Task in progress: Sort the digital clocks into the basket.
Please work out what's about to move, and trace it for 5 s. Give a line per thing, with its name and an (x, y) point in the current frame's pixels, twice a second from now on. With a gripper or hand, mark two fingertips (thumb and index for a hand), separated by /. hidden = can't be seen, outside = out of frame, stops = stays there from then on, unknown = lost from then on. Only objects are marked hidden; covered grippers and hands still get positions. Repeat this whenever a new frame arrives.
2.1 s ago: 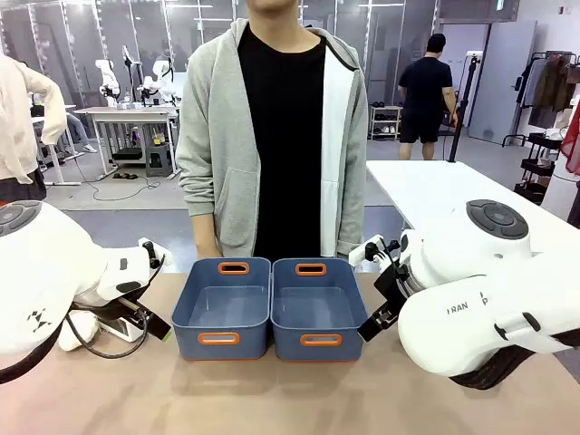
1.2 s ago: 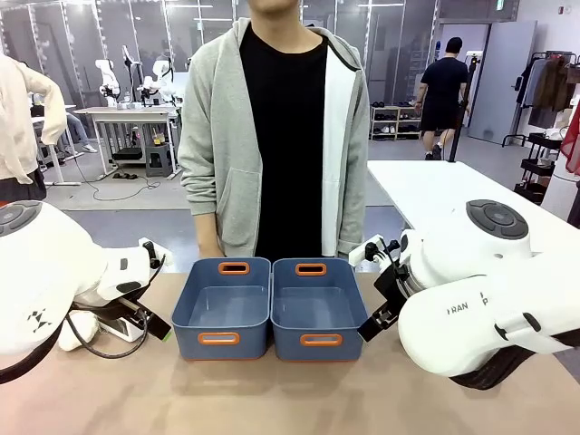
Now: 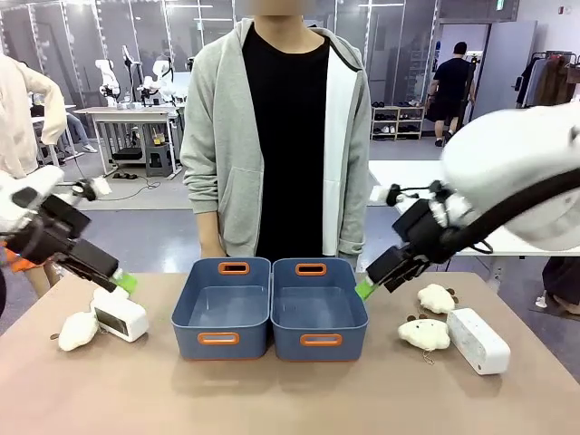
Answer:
white cloud plush: (111, 296) (111, 296) (111, 296) (111, 296) (127, 295) (169, 270) (207, 278) (230, 309) stops
hand on the left: (226, 267)/(217, 276) (226, 267)/(217, 276) (226, 266)/(218, 276) (183, 264)/(174, 272) (153, 277)/(137, 285) (181, 260)/(161, 274) (220, 265)/(205, 280) (250, 273)/(243, 283) (231, 254)/(225, 265) (222, 273)/(213, 284) (236, 267)/(228, 278)
hand on the right: outside outside outside outside outside (351, 275)/(354, 284) (357, 270)/(357, 279) (361, 265)/(358, 272) (349, 260)/(346, 267) (348, 255)/(346, 263) (362, 261)/(361, 268)
robot's left gripper: (131, 285)/(117, 285) (36, 251)/(50, 276) outside outside stops
robot's right gripper: (386, 289)/(362, 290) (450, 282)/(448, 255) (535, 286)/(540, 254) (541, 286)/(545, 254) (541, 287)/(545, 254) (541, 287)/(545, 254) (541, 287)/(544, 255) (525, 279)/(493, 266) (495, 315)/(453, 311) (501, 335)/(458, 329) (482, 349)/(464, 345)

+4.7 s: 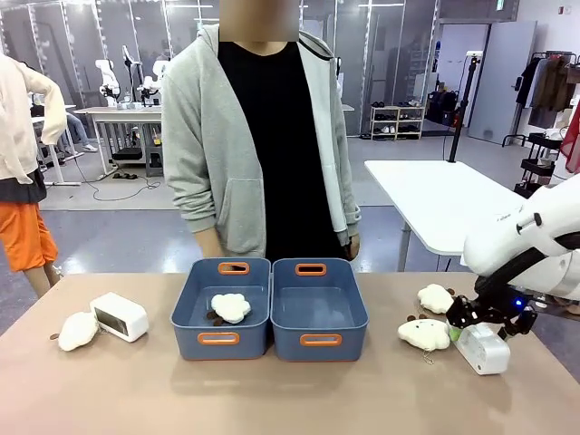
white digital clock: (478, 341) (478, 341) (437, 303) (390, 275) (333, 289) (328, 312) stops
white cloud plush: (437, 299) (437, 299) (437, 299) (437, 299) (437, 299) (437, 299) (434, 298) (400, 282) (290, 240) (232, 293) (228, 294)
hand on the left: (226, 274)/(217, 285) (243, 262)/(236, 273) (253, 263)/(245, 273) (260, 264)/(252, 274) (255, 265)/(247, 274) (248, 264)/(239, 273) (251, 261)/(242, 271) (252, 259)/(243, 270) (247, 260)/(238, 271) (231, 254)/(225, 267) (235, 257)/(229, 268)
hand on the right: (349, 254)/(347, 263) (372, 266)/(370, 272) (372, 268)/(373, 274) (372, 269)/(375, 276) outside outside (426, 281)/(456, 292) (392, 284)/(406, 293) (289, 223)/(291, 244) (230, 273)/(229, 296) (241, 247)/(232, 264)
robot's right gripper: (489, 347)/(460, 342) (482, 347)/(464, 344) (479, 322)/(456, 319) (393, 275)/(371, 277) (334, 288)/(315, 292) (342, 299)/(310, 306) (354, 293)/(316, 299) (423, 294)/(381, 289) (547, 298)/(521, 265) outside outside

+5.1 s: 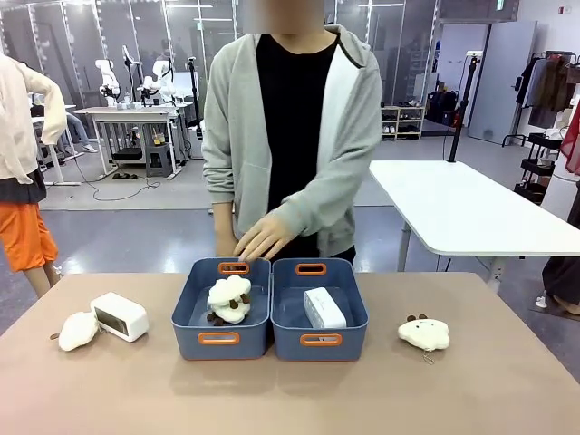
white cloud plush: (77, 331) (77, 331) (77, 331) (77, 331) (77, 331) (77, 331) (77, 331) (77, 331) (77, 331) (88, 320) (158, 279)
hand on the left: (237, 258)/(230, 269) (265, 264)/(258, 274) (276, 268)/(268, 278) (260, 269)/(252, 279) (245, 271)/(237, 281) (255, 257)/(247, 267) (237, 253)/(229, 257) (164, 264)/(140, 277) (95, 287)/(57, 305) (106, 322)/(70, 338) (175, 268)/(146, 293)
hand on the right: (246, 238)/(235, 254) (329, 246)/(325, 256) (375, 250)/(375, 258) (367, 250)/(366, 258) (359, 250)/(356, 258) (359, 272)/(364, 282) (354, 276)/(360, 286) (333, 272)/(338, 282) (317, 266)/(320, 276) (317, 267)/(320, 275) (323, 267)/(327, 275)
robot's left gripper: outside outside outside outside outside outside outside (61, 256)/(44, 251) outside outside outside

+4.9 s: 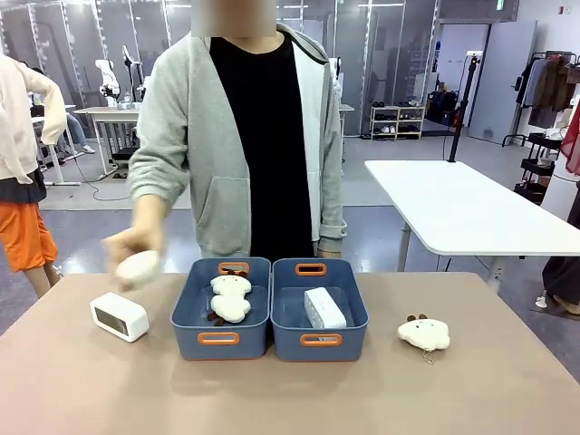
white digital clock: (119, 317) (119, 317) (119, 317) (119, 317) (119, 317) (119, 317) (119, 317) (119, 317) (119, 316) (114, 304) (82, 277)
white cloud plush: (138, 268) (237, 320) stops
white cloud plush: (424, 334) (424, 334) (424, 334) (424, 334) (424, 334) (424, 334) (424, 334) (415, 324) (329, 294) (251, 277) (251, 287)
hand on the left: (156, 258)/(122, 285) (249, 308)/(242, 325) (263, 247)/(256, 258) (267, 254)/(259, 266) (249, 262)/(241, 273) (231, 270)/(223, 280) (240, 263)/(233, 272) (242, 258)/(234, 269) (243, 258)/(234, 270) (243, 262)/(235, 272) (240, 267)/(232, 276)
hand on the right: (319, 267)/(323, 275) (341, 264)/(344, 273) (362, 267)/(364, 275) (356, 268)/(361, 276) (353, 267)/(359, 275) (350, 266)/(356, 275) (390, 283)/(417, 290) (397, 303)/(424, 317) (324, 287)/(330, 295) (267, 250)/(253, 255) (323, 244)/(317, 254)
robot's left gripper: outside outside (81, 285)/(52, 272) (85, 283)/(55, 272) (91, 305)/(90, 276) (91, 308)/(95, 277) (96, 315)/(120, 284) (105, 322)/(132, 295) (116, 322)/(126, 313) (110, 318)/(123, 305) (80, 289)/(89, 272)

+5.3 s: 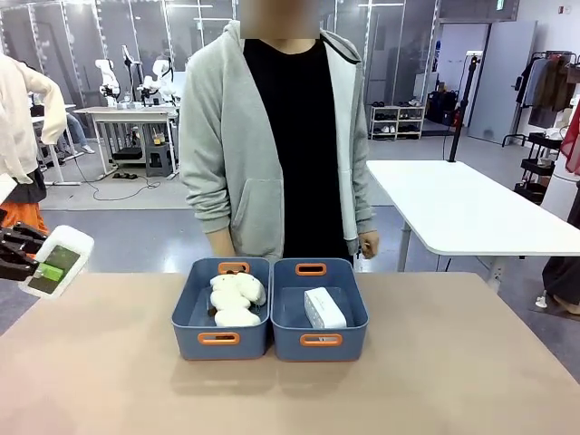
white digital clock: (56, 262) (149, 262) (242, 263) (301, 270) (306, 287) (302, 298) (301, 300) stops
hand on the left: (237, 269)/(228, 278) (236, 267)/(228, 276) (235, 265)/(227, 275) (240, 261)/(232, 271) (252, 255)/(244, 266) (252, 254)/(244, 266) (241, 261)/(233, 271) (230, 262)/(222, 272) (222, 262)/(214, 273) (228, 264)/(220, 274) (234, 264)/(225, 274)
hand on the right: (364, 250)/(367, 258) (360, 251)/(362, 259) (356, 252)/(357, 260) (355, 260)/(357, 268) (360, 275)/(365, 284) (362, 275)/(367, 284) (352, 276)/(356, 285) (342, 274)/(346, 283) (336, 272)/(339, 281) (343, 275)/(346, 284) (348, 276)/(351, 285)
robot's left gripper: (62, 275)/(68, 259) (159, 249)/(161, 236) (264, 258)/(265, 244) (310, 283)/(309, 270) (312, 290)/(310, 272) (304, 283)/(301, 262) (306, 285)/(303, 264) (307, 284)/(303, 263) (287, 267)/(286, 253) (200, 220)/(189, 229) (107, 233)/(98, 253)

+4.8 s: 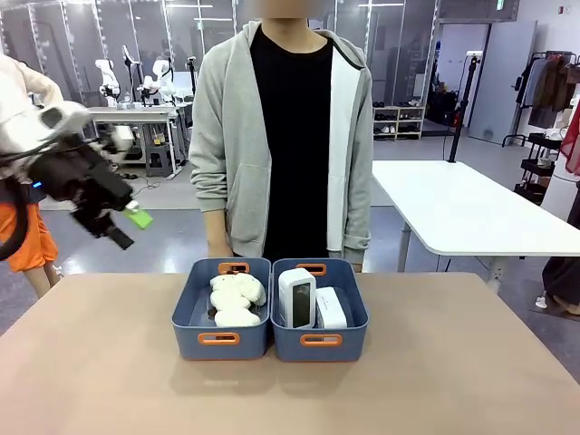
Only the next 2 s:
robot's left gripper: (144, 227)/(130, 245) (47, 236)/(45, 261) (13, 243)/(10, 274) (18, 232)/(16, 262) (17, 232)/(14, 263)

